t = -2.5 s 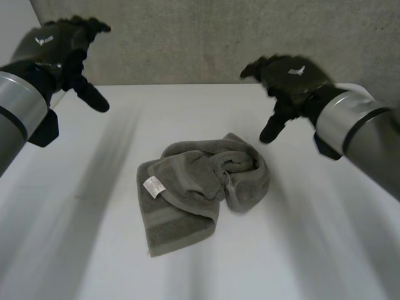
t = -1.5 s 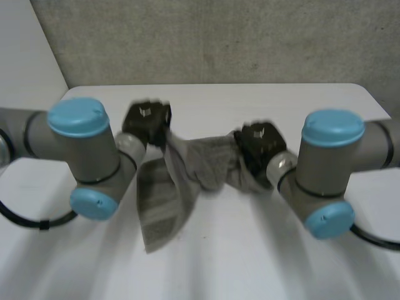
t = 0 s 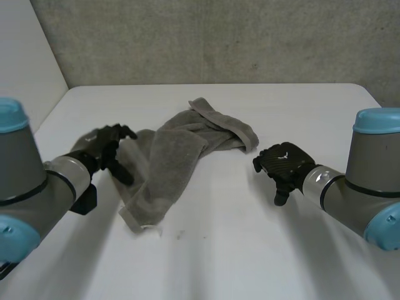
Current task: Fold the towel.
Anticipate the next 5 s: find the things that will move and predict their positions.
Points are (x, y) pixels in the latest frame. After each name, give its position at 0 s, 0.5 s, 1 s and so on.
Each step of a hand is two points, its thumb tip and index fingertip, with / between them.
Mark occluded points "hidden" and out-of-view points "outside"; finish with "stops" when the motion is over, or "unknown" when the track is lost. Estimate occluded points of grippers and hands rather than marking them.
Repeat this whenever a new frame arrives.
gray towel: (174, 157) (174, 157) (174, 157) (173, 157) (173, 157) (164, 156) (156, 166) (185, 172) (219, 177) (217, 187) (224, 148)
left robot hand: (130, 181)/(135, 137) (135, 219)/(140, 191) (134, 222)/(141, 200) (127, 225)/(131, 201) (131, 218)/(135, 196) (100, 168)/(108, 153) (94, 152)/(105, 142) (107, 148)/(116, 141) (115, 148)/(122, 141) (110, 162)/(118, 156) (109, 141)/(115, 134)
right robot hand: (279, 202)/(258, 170) (278, 208)/(256, 175) (277, 210)/(255, 177) (276, 213)/(254, 180) (270, 206)/(248, 172) (246, 167)/(225, 130) (209, 148)/(194, 122) (213, 178)/(198, 154) (242, 203)/(220, 170) (257, 176)/(227, 138) (261, 112)/(246, 92)

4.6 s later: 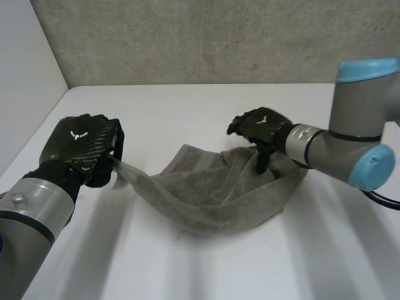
gray towel: (216, 189) (226, 137) (219, 67) (218, 148) (221, 150) (216, 152) (206, 152) (195, 157) (188, 163) (185, 168) (184, 169)
left robot hand: (109, 164)/(117, 159) (109, 135)/(115, 127) (93, 66)/(96, 52) (111, 161)/(116, 153) (101, 162)/(107, 153) (91, 150)/(97, 142) (80, 127)/(87, 120) (60, 113)/(66, 107) (63, 135)/(74, 107) (129, 171)/(155, 116) (191, 200)/(220, 162)
right robot hand: (260, 171)/(229, 132) (261, 97)/(251, 82) (264, 79)/(251, 58) (264, 158)/(252, 142) (296, 165)/(283, 130) (292, 176)/(281, 134) (254, 189)/(241, 149) (215, 208)/(204, 183) (214, 212)/(201, 186) (266, 191)/(252, 151) (281, 188)/(269, 148)

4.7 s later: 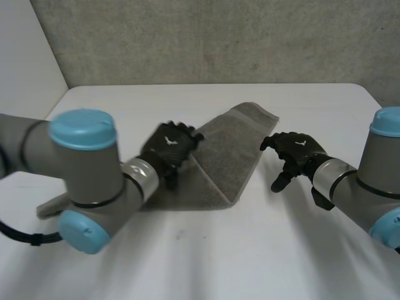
gray towel: (184, 169) (184, 169) (183, 168) (178, 165) (170, 177) (166, 187) (172, 189) (210, 199) (229, 197) (224, 179) (219, 164)
left robot hand: (171, 187)/(202, 137) (205, 209)/(232, 179) (202, 207)/(225, 182) (194, 165)/(214, 139) (172, 136)/(188, 114) (158, 133)/(171, 114) (153, 136)/(165, 116) (148, 163)/(157, 148) (146, 182)/(154, 169) (149, 186)/(157, 173) (151, 184)/(158, 171)
right robot hand: (274, 189)/(262, 148) (285, 187)/(274, 148) (285, 188)/(273, 148) (275, 180)/(261, 137) (242, 188)/(232, 143) (216, 199)/(210, 152) (215, 201)/(210, 156) (264, 196)/(250, 168) (288, 194)/(270, 176) (276, 196)/(260, 178) (271, 199)/(257, 174)

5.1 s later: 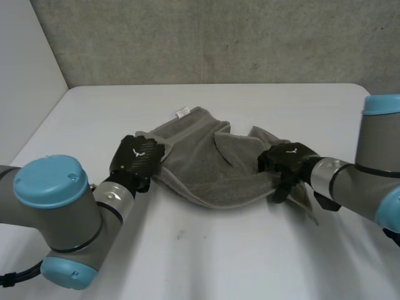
gray towel: (220, 163) (223, 167) (217, 168) (227, 175) (222, 179) (222, 179) (222, 179) (221, 172) (215, 151) (213, 147) (210, 148)
left robot hand: (149, 179)/(157, 167) (146, 182)/(153, 170) (149, 202)/(157, 188) (146, 187)/(169, 144) (139, 184)/(173, 158) (144, 182)/(173, 163) (144, 178)/(164, 166) (120, 158)/(135, 145) (65, 108)/(73, 96) (89, 107)/(97, 95) (96, 133)/(101, 123)
right robot hand: (276, 199)/(261, 169) (296, 224)/(285, 187) (316, 196)/(308, 176) (336, 189)/(326, 168) (330, 197)/(320, 177) (330, 200)/(319, 181) (330, 201)/(319, 181) (341, 184)/(329, 164) (363, 123)/(347, 102) (328, 107)/(316, 93) (309, 160)/(297, 141)

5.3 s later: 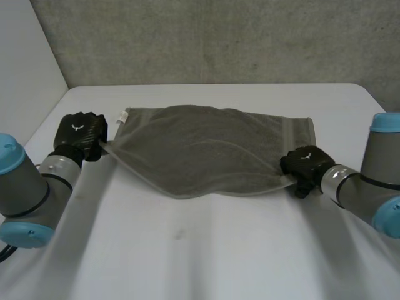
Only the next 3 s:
gray towel: (208, 148) (210, 164) (213, 180) (215, 188) (219, 164) (219, 168) (218, 170)
left robot hand: (100, 149)/(104, 141) (92, 168)/(98, 160) (83, 188)/(92, 180) (84, 191)/(94, 183) (118, 131)/(126, 119) (117, 142)/(135, 104) (110, 161)/(122, 108)
right robot hand: (298, 192)/(286, 171) (323, 199)/(309, 180) (347, 206)/(332, 190) (361, 203)/(346, 188) (334, 157)/(325, 139) (341, 172)/(328, 134) (344, 187)/(334, 159)

